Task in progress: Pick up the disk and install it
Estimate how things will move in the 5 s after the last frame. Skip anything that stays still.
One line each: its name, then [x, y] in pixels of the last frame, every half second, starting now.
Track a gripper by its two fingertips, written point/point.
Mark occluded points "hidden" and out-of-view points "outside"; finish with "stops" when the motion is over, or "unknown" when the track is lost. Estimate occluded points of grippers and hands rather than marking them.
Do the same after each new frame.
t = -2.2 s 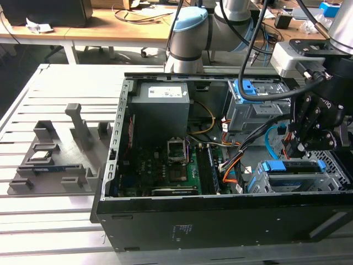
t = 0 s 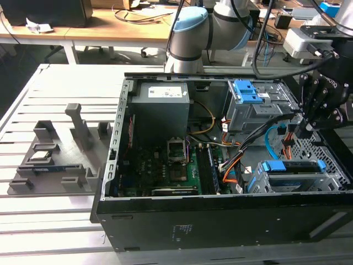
red and orange power cable: [287, 144] [287, 144] [287, 144] [287, 144] [287, 144] [287, 143] [286, 142] [286, 142] [290, 146] [295, 152] [295, 152]
black two-finger gripper: [301, 137]/[297, 130] [299, 136]/[295, 128] [298, 134]/[293, 125] [296, 132]/[291, 123] [294, 133]/[290, 124] [294, 133]/[290, 126] [293, 132]/[291, 129] [293, 134]/[291, 130] [299, 144]/[296, 140] [306, 159]/[304, 155] [306, 161]/[303, 156]

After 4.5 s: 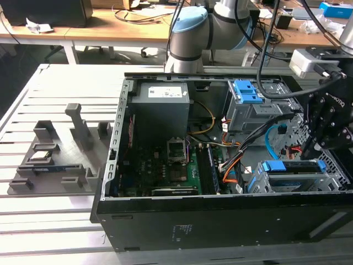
black two-finger gripper: [306, 159]/[304, 155] [306, 161]/[303, 156] [305, 162]/[303, 158] [305, 164]/[302, 159] [305, 165]/[303, 160] [305, 166]/[303, 160] [306, 168]/[302, 159] [313, 159]/[309, 150] [317, 152]/[313, 144] [319, 147]/[315, 139] [319, 147]/[315, 139]

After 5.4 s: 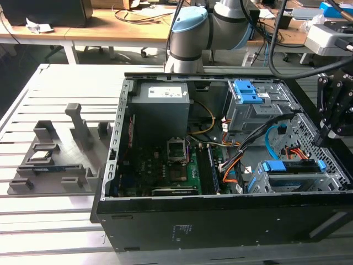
blue SATA cable: [273, 140] [273, 140] [273, 140] [273, 140] [273, 140] [273, 140] [273, 140] [273, 140] [274, 140] [275, 143] [276, 147]
black two-finger gripper: [319, 147]/[315, 139] [313, 143]/[309, 135] [307, 139]/[303, 130] [301, 136]/[296, 126] [288, 132]/[284, 123] [284, 134]/[279, 123] [282, 135]/[277, 125] [281, 135]/[277, 127] [280, 136]/[277, 131] [282, 142]/[280, 137] [286, 152]/[283, 147]

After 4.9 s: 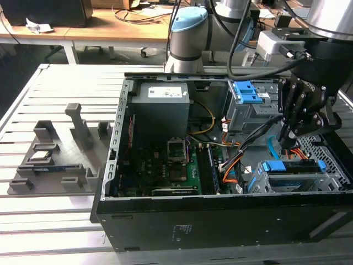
blue SATA cable: [276, 146] [279, 148] [283, 149] stops
black two-finger gripper: [285, 149]/[282, 144] [291, 159]/[288, 154] [295, 163]/[292, 158] [298, 161]/[295, 157] [298, 162]/[295, 157] [297, 163]/[294, 158] [296, 164]/[293, 159] [295, 165]/[292, 161] [295, 166]/[292, 161] [297, 164]/[293, 157] [301, 155]/[296, 146]

